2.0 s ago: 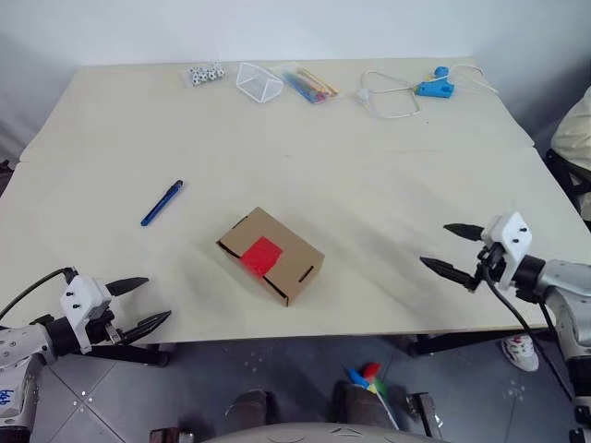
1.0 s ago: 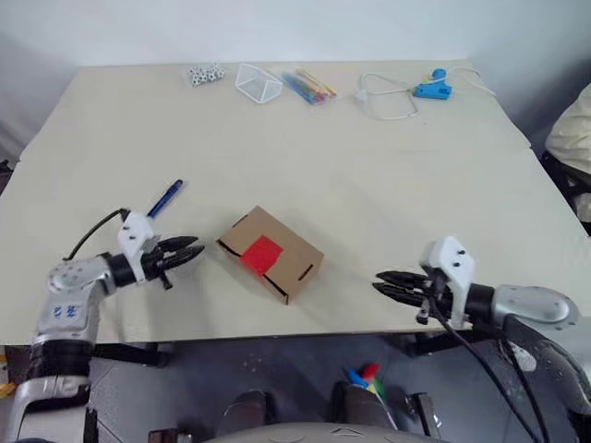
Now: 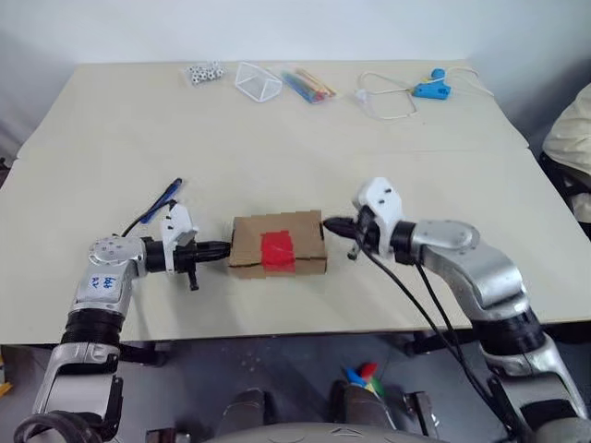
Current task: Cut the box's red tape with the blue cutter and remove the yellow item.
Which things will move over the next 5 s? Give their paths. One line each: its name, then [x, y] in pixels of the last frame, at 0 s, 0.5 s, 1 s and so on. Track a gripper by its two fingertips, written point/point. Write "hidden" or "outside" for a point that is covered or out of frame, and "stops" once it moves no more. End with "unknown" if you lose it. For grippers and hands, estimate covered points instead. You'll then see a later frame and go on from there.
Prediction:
cardboard box with red tape: [278, 244] [296, 232] [303, 231] [296, 227] [308, 233] [317, 238] [328, 239] stops
left gripper: [233, 250]/[233, 246] [268, 266]/[267, 263] [227, 235]/[226, 233] [266, 231]/[265, 227] [290, 254]/[289, 251] [310, 262]/[309, 259] [322, 261]/[321, 258] [296, 247]/[295, 245] [228, 219]/[209, 211] [162, 196]/[128, 183] [163, 208]/[137, 196]
right gripper: [323, 224]/[323, 221] [319, 172]/[319, 169] [368, 196]/[368, 193] [328, 221]/[329, 219] [324, 208]/[325, 205] [329, 206]/[330, 203] [340, 209]/[341, 207] [385, 189]/[386, 186] [397, 215]/[406, 192] [403, 237]/[418, 198] [399, 239]/[416, 200]

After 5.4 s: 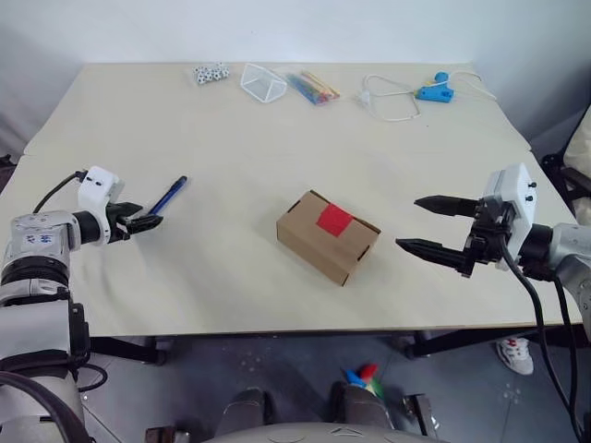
blue cutter: [167, 198] [166, 199] [170, 202] [215, 265] [245, 311] [248, 323] [250, 307] stops
left gripper: [163, 218]/[143, 207] [157, 216]/[145, 211] [158, 220]/[154, 216] [191, 274]/[190, 269] [216, 314]/[218, 304] [216, 329]/[219, 319] [221, 317]/[222, 307] [215, 320]/[217, 310] stops
right gripper: [395, 241]/[414, 202] [395, 241]/[414, 201] [396, 239]/[416, 200] [363, 259]/[372, 221] [312, 283]/[312, 274] [275, 322]/[271, 315] [268, 311]/[267, 306] stops

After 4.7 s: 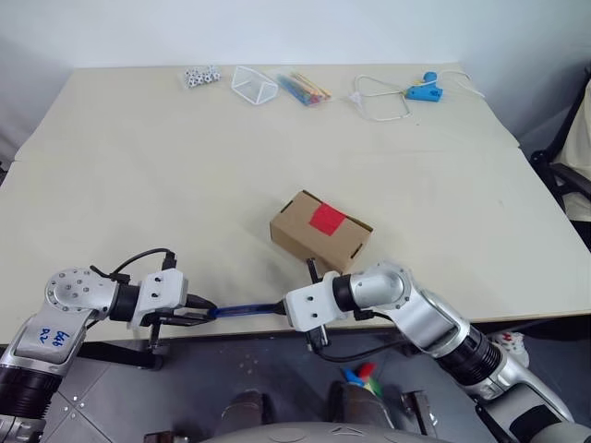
blue cutter: [248, 310] [248, 310] [249, 309] [249, 308] [247, 308] [245, 308] [236, 274] [225, 205] [253, 178] [262, 187] [266, 182]
left gripper: [215, 318]/[217, 308] [216, 318]/[218, 307] [217, 316]/[219, 306] [218, 316]/[220, 305] [218, 316]/[219, 306] [217, 315]/[218, 306] [210, 285]/[209, 276] [198, 222]/[195, 213] [228, 197]/[225, 187] [241, 203]/[238, 193] [238, 201]/[231, 182]
right gripper: [273, 311]/[272, 306] [273, 309]/[272, 305] [275, 307]/[274, 303] [273, 306]/[272, 302] [257, 309]/[256, 305] [241, 309]/[239, 305] [260, 266]/[263, 249] [293, 176]/[307, 145] [279, 146]/[276, 141] [267, 187]/[264, 183] [275, 179]/[272, 174]

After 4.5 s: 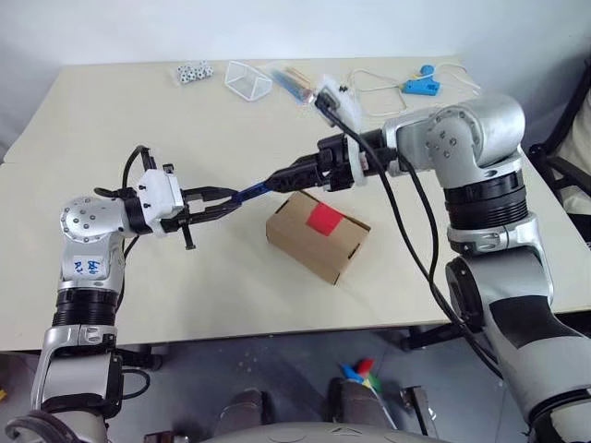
cardboard box with red tape: [318, 236] [318, 236] [318, 236] [322, 236] [322, 236] [322, 236] [322, 236] [322, 236] [322, 236] [329, 235] [331, 235]
blue cutter: [262, 187] [266, 182] [270, 176] [306, 142] [352, 151] [352, 171] [348, 175] [349, 181] [351, 187] [356, 195] [362, 197]
left gripper: [241, 203]/[238, 193] [238, 201]/[231, 182] [235, 199]/[224, 172] [222, 211]/[207, 169] [291, 191]/[290, 188] [302, 221]/[301, 218] [303, 224]/[302, 221] [303, 224]/[302, 221] [303, 223]/[302, 221] [309, 223]/[308, 221] [312, 223]/[311, 221]
right gripper: [267, 187]/[264, 183] [275, 179]/[272, 174] [283, 170]/[281, 165] [324, 137]/[322, 132] [369, 150]/[368, 145] [368, 171]/[366, 165] [364, 175]/[362, 170] [365, 181]/[363, 176] [367, 187]/[365, 183] [371, 195]/[369, 190] [376, 199]/[374, 195]

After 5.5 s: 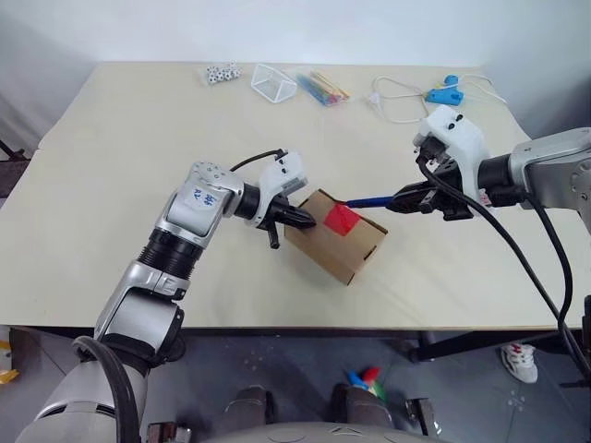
cardboard box with red tape: [335, 236] [334, 234] [331, 231] [327, 223] [326, 223] [325, 222] [326, 222] [326, 223] [327, 223] stops
blue cutter: [368, 202] [367, 203] [364, 200] [360, 181] [352, 171] [343, 179] [341, 179] [344, 181] [348, 183] [353, 185] [358, 188]
left gripper: [316, 223]/[315, 221] [315, 223]/[314, 220] [313, 221]/[312, 218] [311, 219]/[310, 217] [307, 223]/[306, 220] [298, 223]/[297, 220] [298, 219]/[297, 216] stops
right gripper: [387, 209]/[385, 204] [385, 211]/[383, 207] [380, 208]/[378, 204] [375, 186]/[373, 182] [369, 178]/[367, 173] [359, 184]/[358, 181] [356, 184]/[354, 181] [358, 186]/[356, 183] [363, 189]/[361, 185] [370, 191]/[368, 187] [375, 194]/[374, 191]

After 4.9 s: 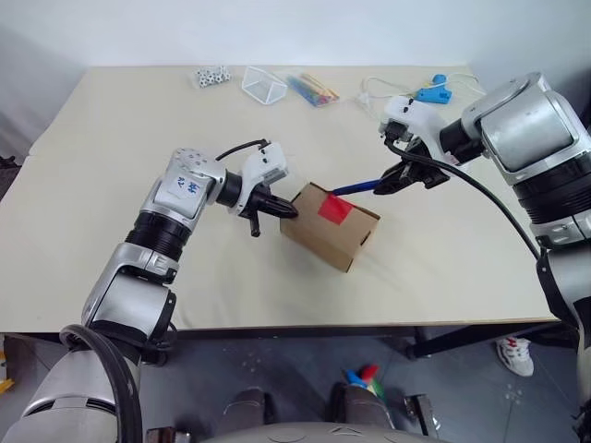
cardboard box with red tape: [329, 226] [331, 229] [335, 230] [339, 232] [339, 235] [340, 236] [338, 237] [332, 237] [324, 236] [321, 234] [319, 232]
blue cutter: [356, 187] [363, 190] [366, 191] [371, 198] [376, 204] [379, 210] [382, 215] [382, 229] [380, 240] [374, 245] [373, 250]
left gripper: [298, 215]/[297, 212] [301, 212]/[300, 210] [305, 211]/[304, 209] [310, 211]/[309, 209] [314, 211]/[313, 208] [318, 209]/[317, 207] [322, 208]/[321, 205] [326, 205]/[325, 202] [332, 202]/[331, 200] stops
right gripper: [374, 194]/[373, 190] [379, 196]/[377, 193] [380, 197]/[379, 194] [388, 207]/[386, 203] [394, 216]/[392, 213] [396, 222]/[395, 218] [399, 227]/[397, 223] [403, 241]/[401, 238] [404, 254]/[402, 250] [398, 259]/[397, 255] [400, 264]/[398, 259]

